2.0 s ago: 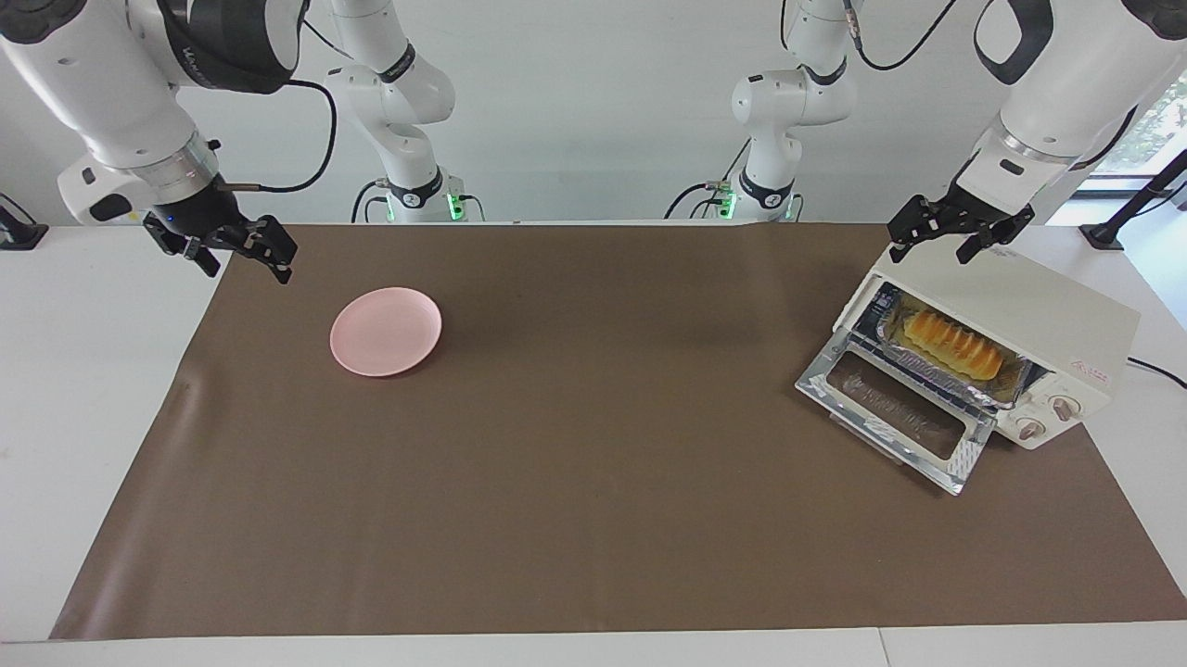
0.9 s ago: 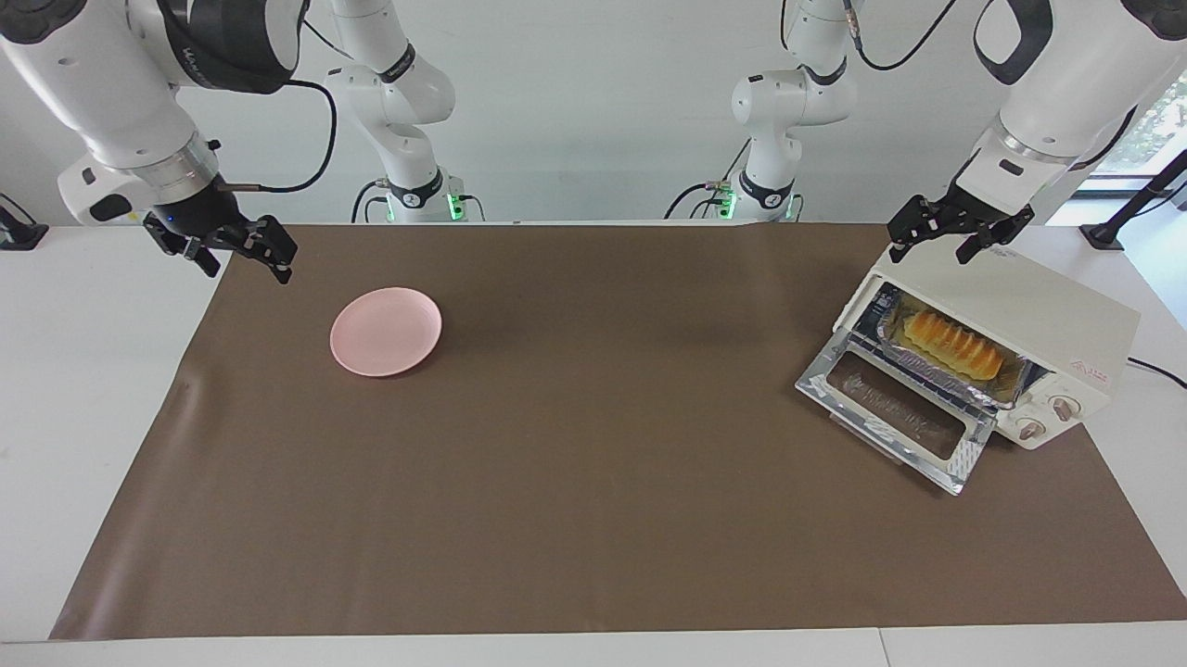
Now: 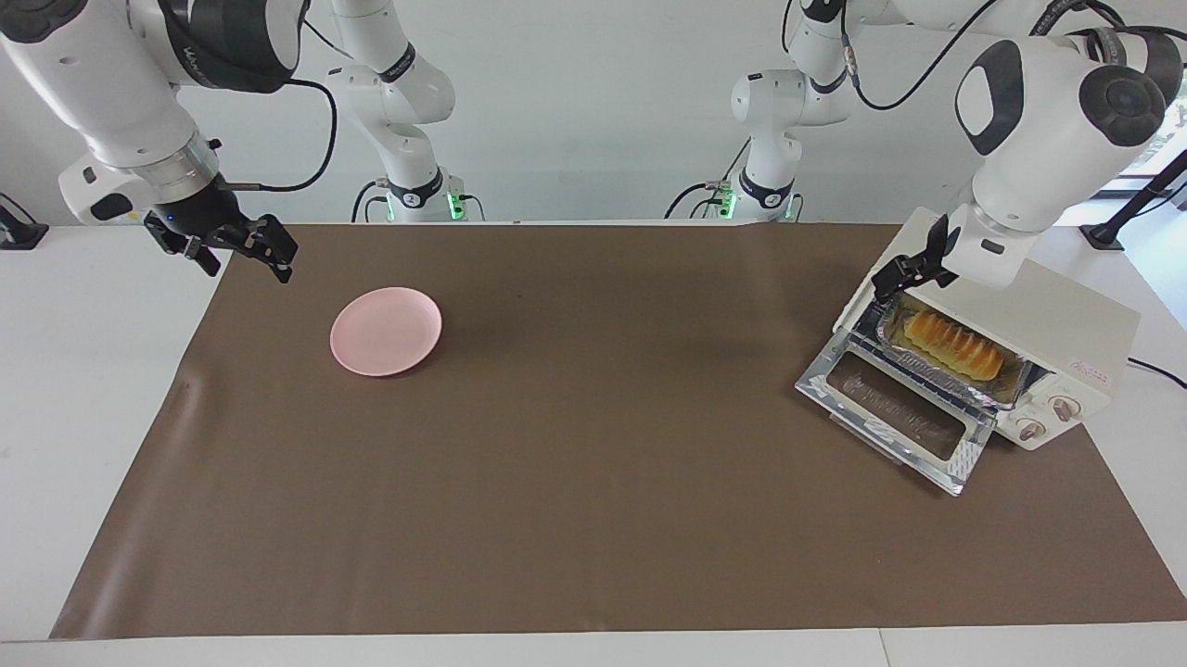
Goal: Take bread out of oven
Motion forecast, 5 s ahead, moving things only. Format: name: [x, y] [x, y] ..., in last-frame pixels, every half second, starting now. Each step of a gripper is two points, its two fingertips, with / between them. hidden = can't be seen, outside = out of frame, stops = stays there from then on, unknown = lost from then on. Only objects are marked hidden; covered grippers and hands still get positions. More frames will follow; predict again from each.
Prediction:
foil tray: [951, 350] [951, 350] [951, 350] [951, 350] [951, 350] [951, 350] [951, 350] [951, 350] [948, 353] [934, 364] [881, 384]
golden ridged bread: [951, 343] [951, 343] [951, 343] [951, 343] [951, 343] [951, 343] [951, 343] [951, 343] [948, 346] [934, 356] [878, 378]
robot's left gripper: [885, 299]/[941, 282] [892, 359]/[942, 328] [917, 384]/[956, 343] [922, 407]/[945, 359] [917, 410]/[940, 362] [921, 409]/[942, 361] [922, 409]/[943, 362] [923, 407]/[942, 364] [925, 397]/[935, 374] [927, 394]/[927, 394] [865, 421]/[865, 420]

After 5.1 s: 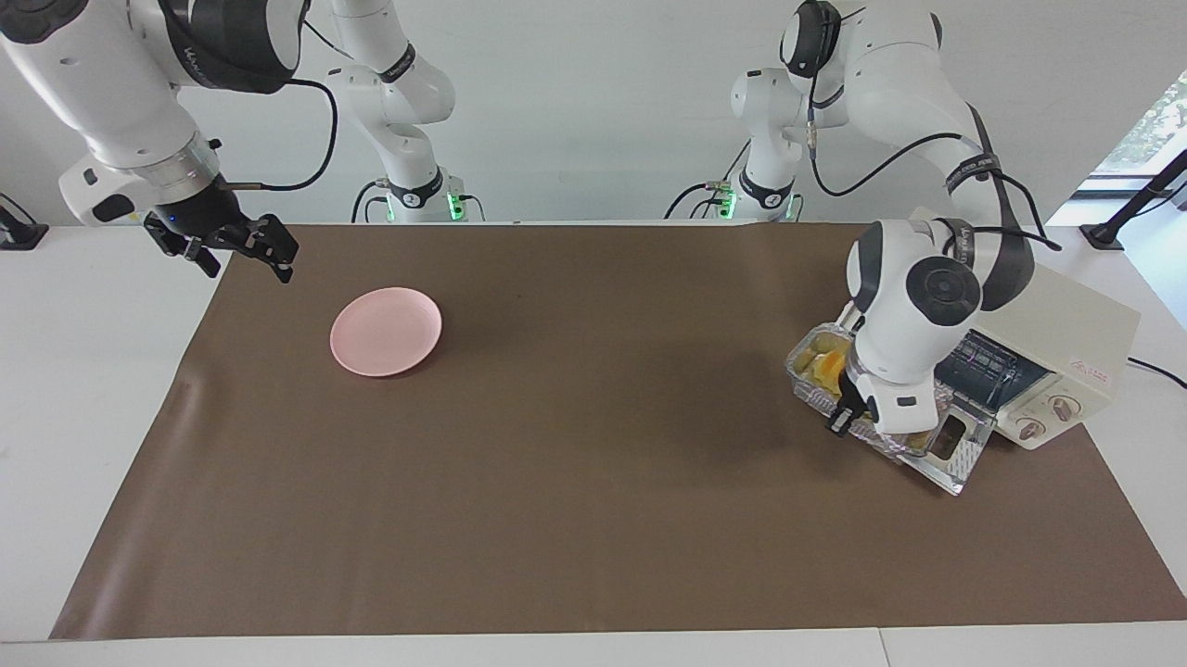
foil tray: [866, 389] [749, 380] [693, 369] [651, 362] [613, 357] [605, 356] stops
golden ridged bread: [862, 384] [751, 383] [698, 376] [655, 368] [617, 361] stops
robot's left gripper: [840, 422]/[841, 421] [692, 399]/[693, 398] [639, 381]/[640, 380] [587, 369]/[588, 369] [568, 360]/[569, 360] [557, 364]/[571, 362] [555, 371]/[606, 364] [689, 357]/[739, 335] [851, 318]/[904, 298] [895, 272]/[950, 258] [890, 250]/[947, 241]
robot's right gripper: [217, 272]/[285, 277] [220, 272]/[288, 277] [208, 294]/[277, 299] [212, 287]/[280, 292] [223, 289]/[289, 293] [225, 293]/[291, 296] [240, 302]/[308, 302] [358, 345]/[422, 335] [474, 359]/[532, 350] [515, 387]/[569, 379] [521, 377]/[573, 372]

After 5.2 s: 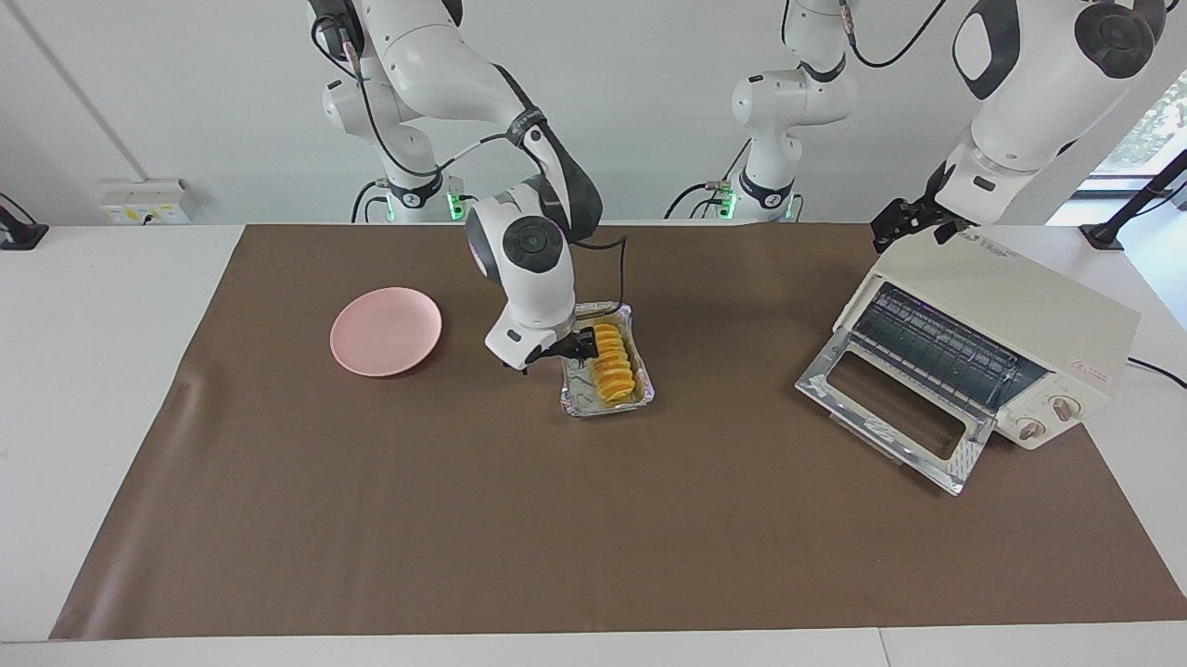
foil tray: [601, 358] [601, 358] [601, 358] [590, 370] [539, 392] [395, 426] [357, 438] [357, 439] [366, 435] stops
golden ridged bread: [610, 361] [610, 361] [610, 361] [601, 375] [554, 399] [416, 434] [379, 443] [379, 442] [387, 439] stops
robot's left gripper: [883, 247]/[939, 238] [886, 262]/[942, 253] [874, 261]/[931, 255] stops
robot's right gripper: [526, 371]/[577, 366] [530, 371]/[578, 367] [552, 369]/[576, 368] [560, 370]/[561, 370] [462, 405]/[463, 405] [333, 431]/[334, 431] [312, 449]/[313, 449] [329, 440]/[330, 440] [336, 435]/[338, 435] [311, 438]/[352, 433] [332, 442]/[386, 433]

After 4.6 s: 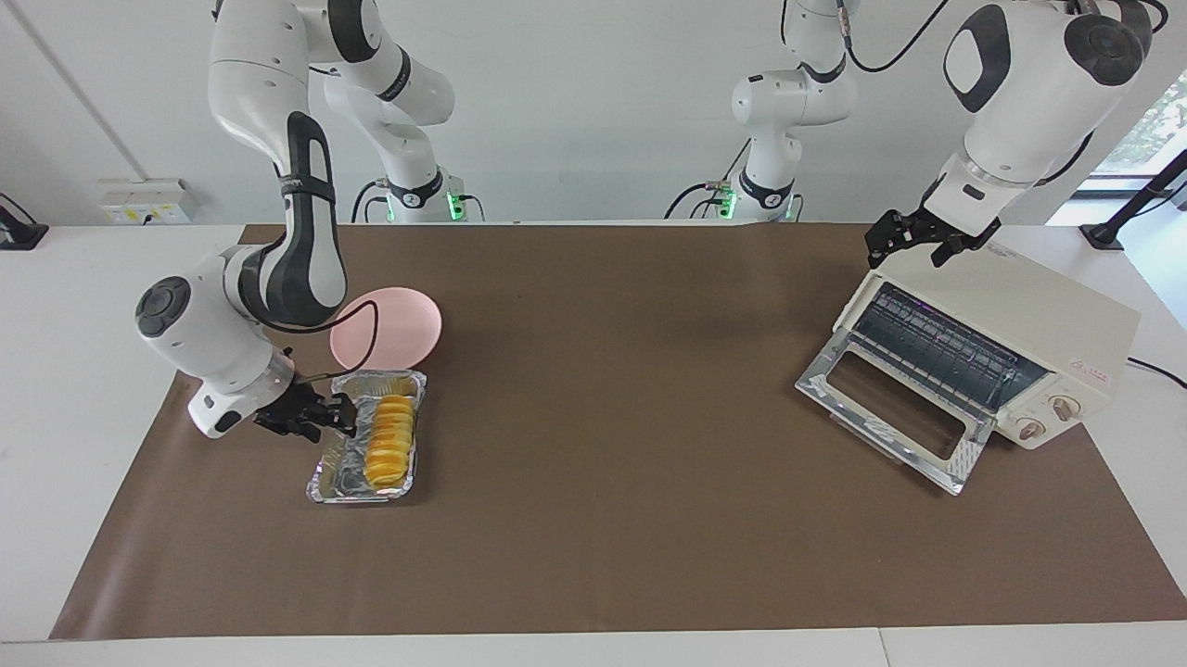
golden ridged bread: [389, 439] [389, 439] [389, 439] [389, 439] [389, 435] [385, 417] [378, 347] [389, 304] [391, 313] [375, 330] [397, 332]
robot's right gripper: [306, 439]/[352, 433] [339, 443]/[393, 434] [358, 443]/[410, 435] [371, 441]/[405, 437] [384, 437]/[394, 436] [377, 412]/[383, 411] [367, 324]/[377, 323] [382, 298]/[394, 297] [383, 316]/[394, 315] [367, 328]/[379, 326] [390, 330]/[402, 329]

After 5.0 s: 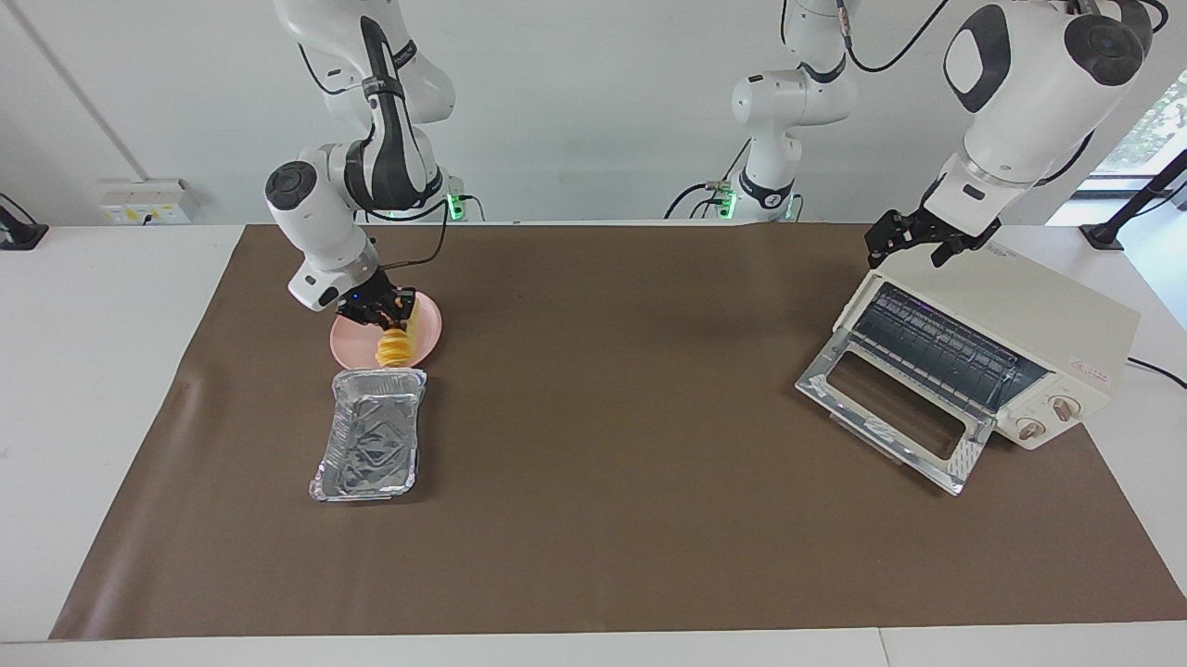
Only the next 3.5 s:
robot's right gripper: [389, 330]/[401, 329] [387, 330]/[404, 327] [365, 328]/[412, 321] [307, 340]/[363, 334] [260, 325]/[323, 318] [222, 259]/[292, 254] [233, 256]/[301, 254] [236, 253]/[303, 251]

